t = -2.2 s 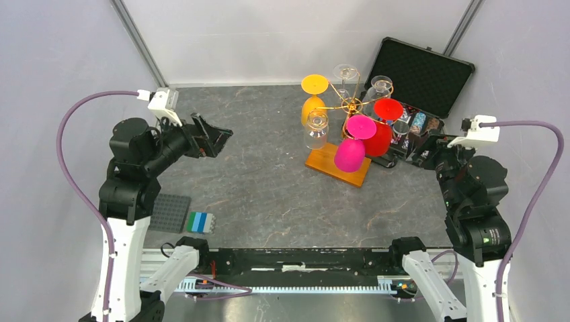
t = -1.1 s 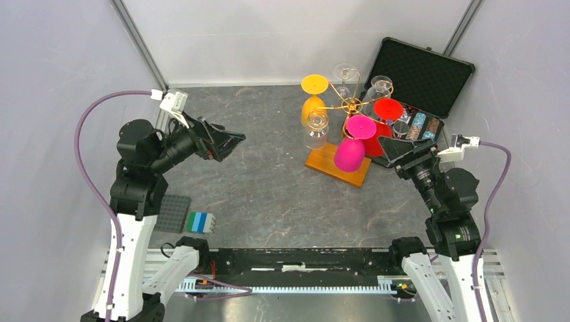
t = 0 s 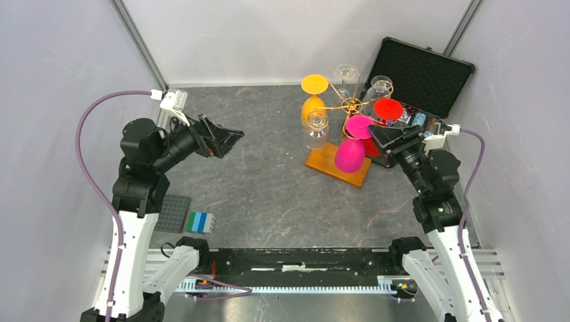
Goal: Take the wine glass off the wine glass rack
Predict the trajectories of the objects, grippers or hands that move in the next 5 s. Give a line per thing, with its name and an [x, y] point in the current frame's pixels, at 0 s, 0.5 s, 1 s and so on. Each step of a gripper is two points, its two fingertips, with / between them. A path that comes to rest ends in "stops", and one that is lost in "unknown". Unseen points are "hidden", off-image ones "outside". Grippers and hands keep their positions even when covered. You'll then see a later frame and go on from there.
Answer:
pink wine glass: [354, 144] [350, 139] [355, 138] [350, 140] [347, 138] [356, 133] [372, 139] [369, 152] [359, 159] [348, 162] [323, 150]
robot's left gripper: [223, 126]/[242, 131] [224, 127]/[243, 131] [224, 127]/[243, 131] [225, 127]/[244, 131] [225, 127]/[244, 131] [227, 129]/[245, 133] [238, 134]/[252, 140] [278, 159]/[285, 159] [312, 166]/[311, 161] [324, 155]/[319, 154] [323, 154]/[323, 154]
robot's right gripper: [370, 125]/[372, 134] [372, 125]/[372, 125] [374, 122]/[374, 122] [367, 127]/[367, 127] [363, 122]/[363, 122] [371, 119]/[371, 119] [387, 123]/[387, 123] [388, 155]/[388, 155] [389, 161]/[389, 161] [389, 156]/[389, 156] [387, 150]/[387, 150]

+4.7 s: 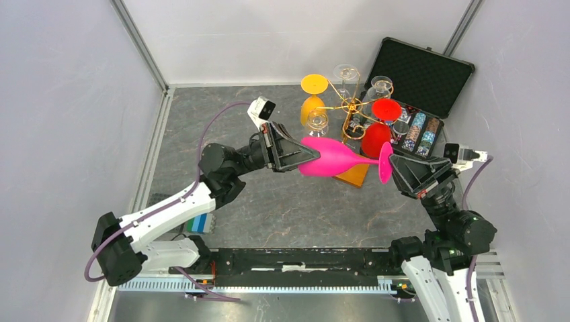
pink wine glass: [341, 159] [308, 142] [274, 125] [236, 127] [204, 152] [194, 168] stops
robot's left gripper: [322, 155]/[322, 155] [322, 155]/[322, 155] [288, 124]/[288, 124] [247, 134]/[247, 134] [218, 146]/[218, 146] [199, 159]/[199, 159] [193, 160]/[205, 155] [185, 142]/[210, 132] [224, 138]/[241, 133] [232, 138]/[246, 134] [232, 139]/[247, 135]
robot's right gripper: [387, 152]/[387, 152] [390, 147]/[378, 148] [388, 138]/[391, 139] [365, 150]/[383, 144] [377, 143]/[401, 144] [377, 144]/[401, 145] [375, 142]/[399, 141] [374, 136]/[398, 137] [384, 120]/[404, 131] [381, 107]/[398, 120] [389, 105]/[405, 119]

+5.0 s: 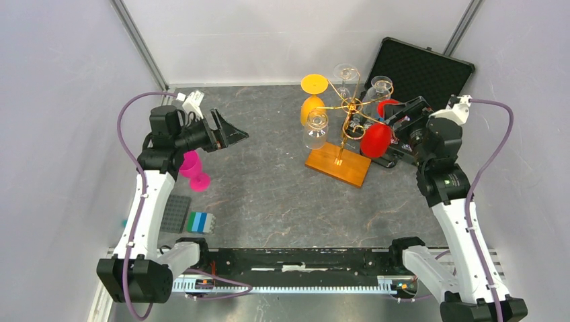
red wine glass: [381, 130] [383, 128] [389, 125] [391, 125] [386, 126] [383, 121] [391, 116] [410, 136] [391, 151] [371, 158] [366, 152]
robot's left gripper: [232, 139]/[247, 135] [232, 139]/[246, 135] [231, 139]/[246, 135] [230, 139]/[245, 135] [229, 140]/[245, 135] [229, 140]/[245, 135] [228, 140]/[244, 135] [231, 141]/[246, 138] [258, 145]/[269, 148] [278, 151]/[280, 143] [301, 161]/[298, 148]
robot's right gripper: [388, 105]/[404, 120] [396, 105]/[403, 112] [400, 102]/[400, 102] [402, 106]/[402, 106] [393, 106]/[393, 106] [390, 100]/[390, 100] [404, 95]/[404, 95] [422, 113]/[422, 113] [398, 130]/[398, 130] [384, 143]/[384, 143] [392, 142]/[392, 142]

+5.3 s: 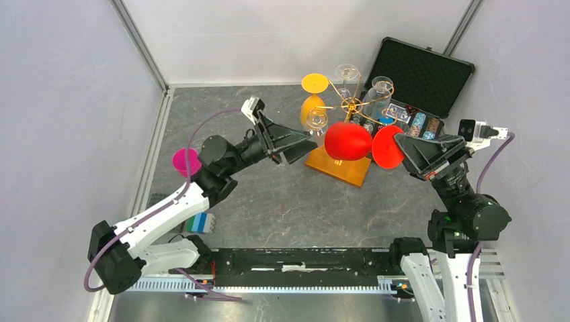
red wine glass: [364, 144] [368, 141] [373, 138] [368, 141] [362, 144] [362, 143] [361, 143] [362, 142] [362, 141] [356, 134] [276, 96]
robot's left gripper: [317, 144]/[311, 134] [327, 132]/[321, 126] [337, 127]/[329, 122] [336, 137]/[333, 136] [336, 141]/[335, 141] [336, 140]/[336, 140] [337, 142]/[337, 142] [339, 143]/[338, 143] [340, 142]/[340, 142] [339, 136]/[339, 136] [268, 104]/[268, 104]
robot's right gripper: [396, 130]/[396, 130] [407, 126]/[407, 126] [417, 132]/[417, 132] [417, 134]/[417, 134] [415, 133]/[415, 133] [414, 132]/[414, 132] [412, 130]/[412, 130] [412, 129]/[412, 129] [412, 128]/[412, 128] [406, 120]/[390, 124] [389, 118]/[385, 123]

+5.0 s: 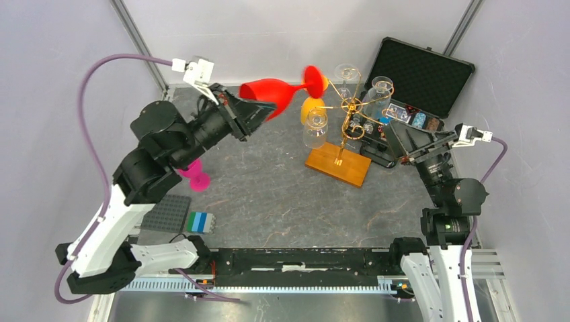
red wine glass: [281, 93] [229, 137] [221, 170] stops
robot's left gripper: [278, 104]/[278, 104] [240, 140]/[240, 140] [231, 168]/[231, 168] [232, 166]/[232, 166] [225, 153]/[239, 153] [242, 129]/[261, 131] [248, 133]/[268, 136] stops
robot's right gripper: [391, 118]/[385, 124] [386, 123]/[391, 123] [371, 131]/[383, 129] [367, 135]/[380, 130] [367, 135]/[380, 130] [380, 104]/[397, 106] [386, 85]/[399, 89] [390, 80]/[399, 84] [388, 80]/[394, 83] [388, 78]/[391, 81] [386, 78]/[389, 82]

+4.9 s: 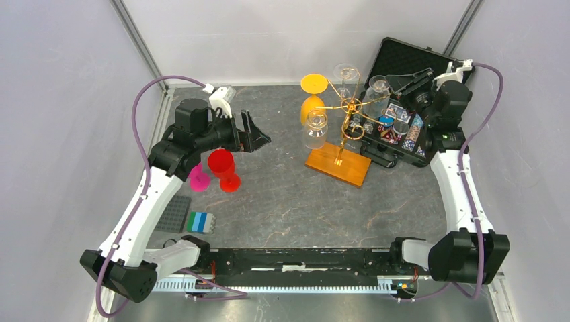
clear wine glass: [376, 97] [377, 97] [377, 96] [379, 94] [385, 95] [387, 99] [387, 103] [393, 109] [395, 113] [394, 113] [390, 119]
clear wine glass: [345, 84] [345, 84] [343, 84] [343, 85] [346, 85] [348, 86] [350, 89] [352, 90] stops
robot's right gripper: [387, 78]/[389, 81] [384, 80]/[387, 85] [385, 82]/[385, 83] [386, 82]/[386, 82] [394, 83]/[394, 83] [395, 87]/[395, 87] [395, 92]/[395, 92] [402, 97]/[402, 97] [402, 102]/[402, 102] [401, 103]/[401, 103] [401, 110]/[401, 110]

